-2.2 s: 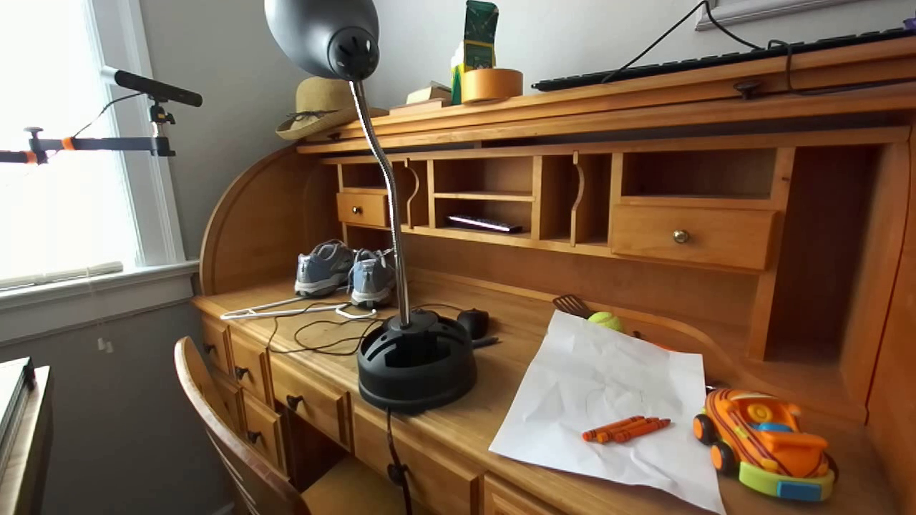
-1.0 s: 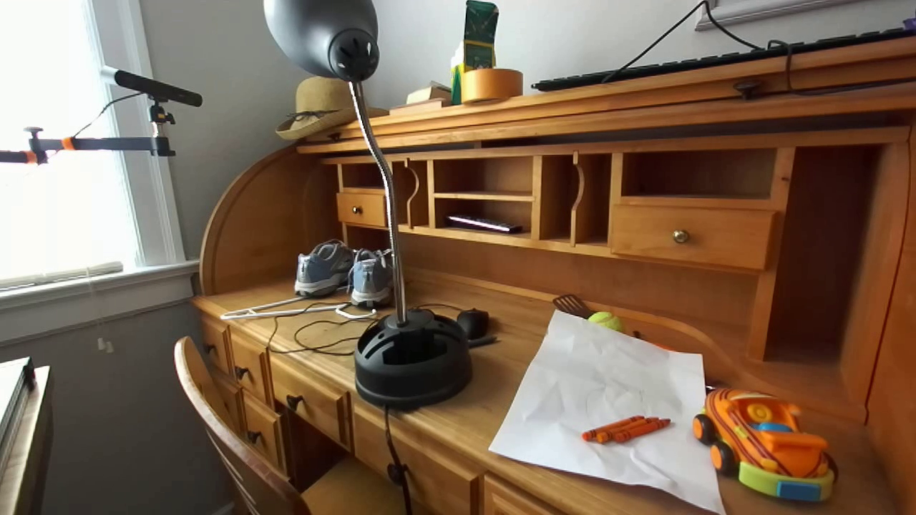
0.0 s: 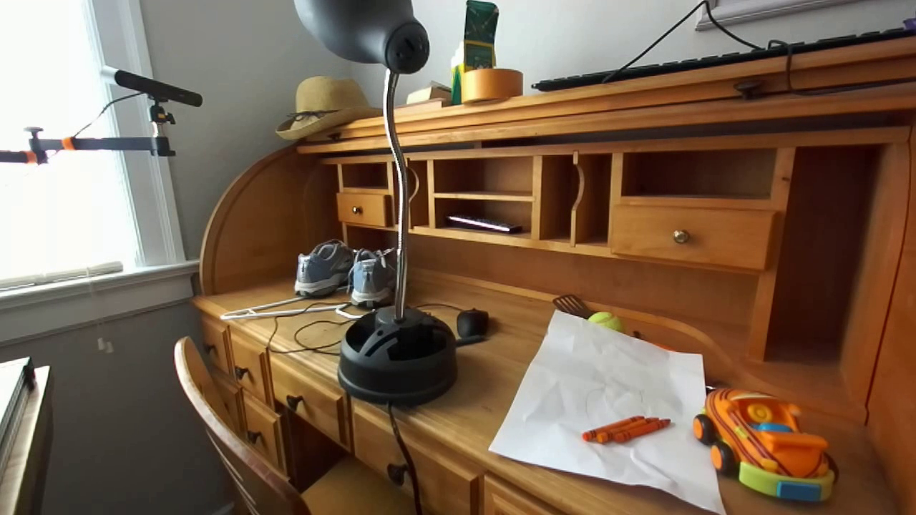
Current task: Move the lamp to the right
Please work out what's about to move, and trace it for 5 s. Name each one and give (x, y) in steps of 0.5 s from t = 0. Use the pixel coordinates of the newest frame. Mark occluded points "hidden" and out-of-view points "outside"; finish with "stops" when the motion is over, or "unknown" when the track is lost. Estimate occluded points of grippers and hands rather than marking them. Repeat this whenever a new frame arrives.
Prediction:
black gooseneck desk lamp: (388, 193) (408, 194) (454, 183) (463, 181) (473, 179) (481, 177) (456, 169) (445, 172) (459, 172) (496, 166) (510, 175)

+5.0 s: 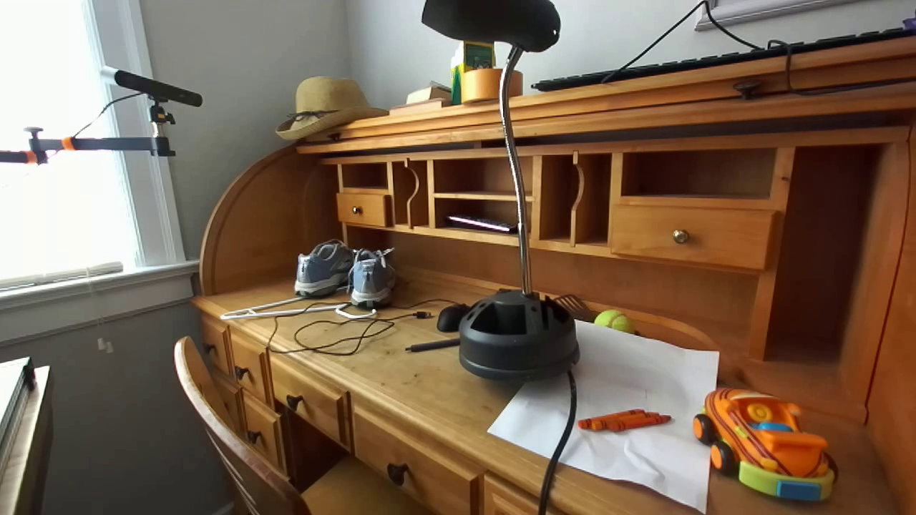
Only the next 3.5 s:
black gooseneck desk lamp: (510, 175) (518, 181) (523, 186) stops

